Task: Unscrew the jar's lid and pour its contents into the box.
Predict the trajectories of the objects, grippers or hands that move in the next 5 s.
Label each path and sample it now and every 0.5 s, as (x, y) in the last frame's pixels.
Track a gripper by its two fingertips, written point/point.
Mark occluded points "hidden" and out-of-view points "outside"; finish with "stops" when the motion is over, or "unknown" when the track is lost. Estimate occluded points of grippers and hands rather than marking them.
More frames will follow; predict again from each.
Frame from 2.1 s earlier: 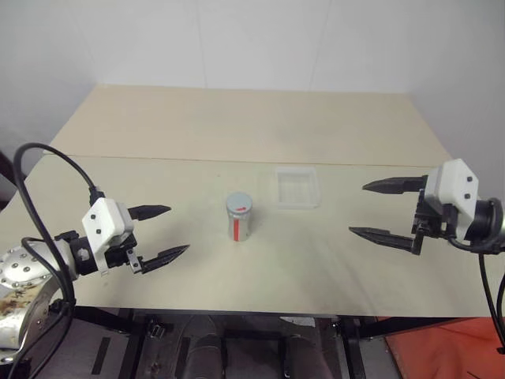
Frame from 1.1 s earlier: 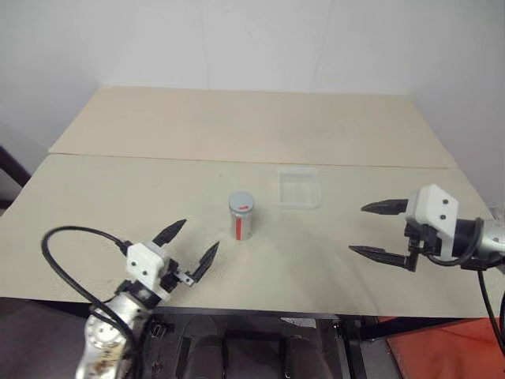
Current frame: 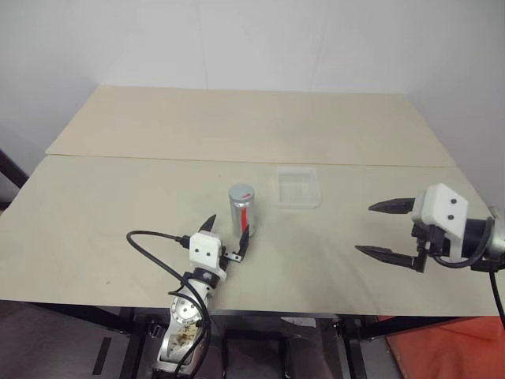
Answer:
silver jar with red stripe: (243, 214) (246, 219) (246, 219) (246, 219) (244, 219) (242, 220) (243, 222) (245, 223) (244, 226) (239, 216) (226, 209)
gray lid with red mark: (241, 193) (246, 201) (246, 201) (246, 201) (242, 201) (239, 201) (242, 204) (244, 206) (244, 208) (238, 197) (223, 189)
left gripper: (216, 214)/(249, 224) (230, 220)/(262, 234) (230, 212)/(262, 225) (231, 205)/(263, 217) (226, 210)/(257, 223) (224, 211)/(256, 225) (229, 209)/(261, 222) (234, 207)/(265, 220) (236, 212)/(257, 220) (233, 204)/(254, 214) (223, 196)/(241, 216)
right gripper: (368, 208)/(355, 246) (368, 209)/(353, 246) (369, 208)/(354, 245) (371, 208)/(354, 245) (368, 210)/(352, 246) (365, 211)/(349, 247) (365, 210)/(349, 246) (366, 208)/(350, 244) (368, 210)/(350, 244) (360, 205)/(342, 239) (318, 178)/(298, 213)

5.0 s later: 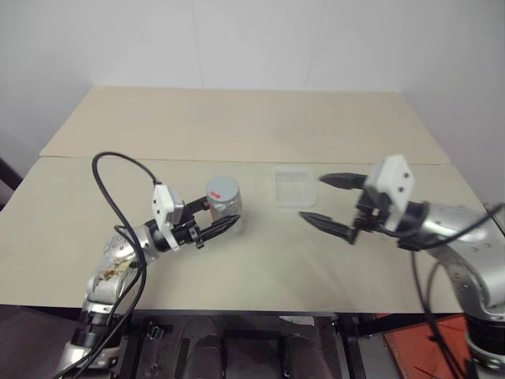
silver jar with red stripe: (226, 209) (230, 205) (236, 205) (238, 204) (239, 202) (239, 204) (240, 212) (247, 224) (248, 228) (245, 217) (238, 200)
gray lid with red mark: (223, 189) (228, 185) (235, 186) (238, 185) (239, 183) (238, 185) (238, 195) (245, 207) (247, 212) (244, 200) (238, 180)
left gripper: (223, 196)/(241, 216) (227, 189)/(244, 208) (232, 188)/(249, 206) (233, 187)/(251, 205) (234, 184)/(251, 203) (234, 186)/(251, 206) (236, 194)/(252, 215) (244, 204)/(258, 227) (246, 208)/(260, 231) (242, 198)/(256, 218) (233, 181)/(251, 197)
right gripper: (318, 178)/(298, 213) (267, 162)/(243, 197) (247, 158)/(219, 191) (244, 160)/(216, 191) (245, 164)/(217, 191) (243, 170)/(218, 196) (240, 180)/(223, 206) (237, 193)/(235, 225) (236, 196)/(243, 230) (244, 171)/(237, 211) (245, 162)/(216, 193)

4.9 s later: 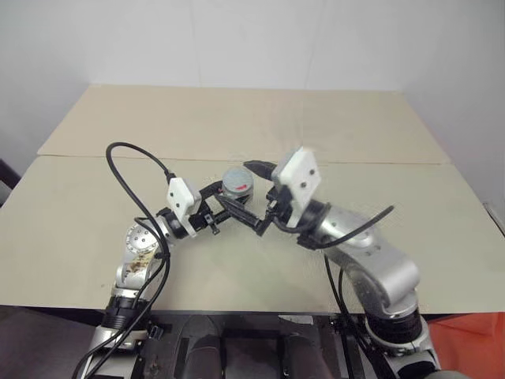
silver jar with red stripe: (238, 201) (238, 199) (239, 201) (243, 212) (250, 225) (248, 220) (246, 216) (245, 211) (245, 211) (241, 210) (238, 210)
gray lid with red mark: (238, 181) (238, 178) (237, 181) (241, 194) (249, 209) (247, 203) (244, 198) (245, 193) (244, 192) (239, 192) (237, 193)
left gripper: (233, 181)/(251, 197) (232, 179)/(251, 197) (233, 181)/(251, 199) (238, 193)/(255, 213) (247, 205)/(261, 229) (244, 201)/(258, 223) (241, 197)/(255, 218) (240, 192)/(256, 213) (239, 192)/(255, 212) (236, 192)/(250, 211) (235, 192)/(249, 210)
right gripper: (243, 163)/(215, 196) (251, 157)/(219, 184) (241, 164)/(219, 185) (238, 177)/(226, 202) (238, 192)/(245, 224) (246, 177)/(241, 212) (254, 162)/(237, 201) (249, 162)/(221, 194) (251, 166)/(222, 197) (261, 172)/(233, 202) (273, 168)/(245, 196)

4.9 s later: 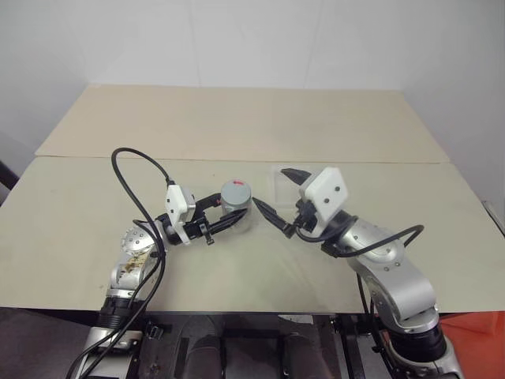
silver jar with red stripe: (238, 210) (242, 211) (245, 213) (243, 210) (241, 211) (244, 213) (248, 216) stops
gray lid with red mark: (236, 193) (241, 194) (244, 195) (241, 193) (239, 194) (242, 197) (247, 199) (250, 200) (251, 200) (253, 189) (321, 199)
left gripper: (234, 192)/(249, 209) (238, 193)/(252, 213) (240, 194)/(254, 215) (238, 191)/(253, 211) (238, 192)/(252, 211) (240, 194)/(255, 214) (245, 196)/(259, 218) stops
right gripper: (280, 171)/(252, 197) (252, 163)/(224, 195) (248, 170)/(221, 200) (261, 175)/(237, 206) (279, 179)/(255, 209) (273, 181)/(252, 213) (260, 179)/(239, 213) (253, 179)/(234, 211) (251, 182)/(235, 209) (253, 172)/(236, 197) (322, 187)/(304, 204)

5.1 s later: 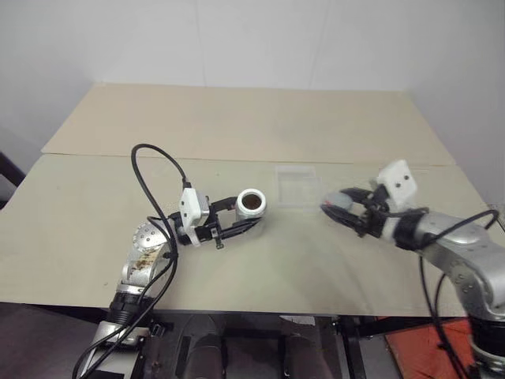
silver jar with red stripe: (251, 216) (250, 210) (256, 179) (276, 142) (287, 136) (280, 131) (254, 151) (230, 172) (230, 176) (230, 180) (230, 183)
gray lid with red mark: (338, 202) (359, 241) (367, 252) stops
left gripper: (249, 197)/(262, 218) (247, 193)/(261, 213) (252, 167)/(266, 182) (278, 137)/(286, 149) (294, 133)/(302, 139) (284, 122)/(293, 126) (251, 142)/(265, 145) (223, 160)/(241, 164) (219, 171)/(240, 178) (214, 182)/(239, 191) (205, 193)/(234, 206)
right gripper: (339, 191)/(320, 206) (360, 229)/(341, 241) (364, 201)/(338, 217) (361, 186)/(331, 207) (361, 195)/(329, 216) (359, 197)/(328, 216) (348, 202)/(320, 221) (339, 206)/(312, 225) (338, 207)/(311, 226) stops

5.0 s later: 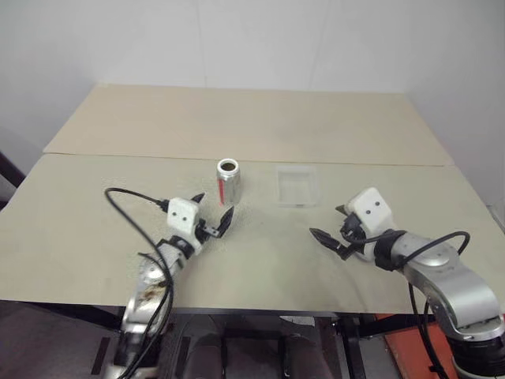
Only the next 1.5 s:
left gripper: (205, 193)/(234, 206) (204, 213)/(224, 245) (192, 224)/(204, 262) (184, 231)/(192, 270)
right gripper: (335, 208)/(309, 229) (358, 221)/(342, 255) (366, 219)/(351, 254) (367, 214)/(350, 247)

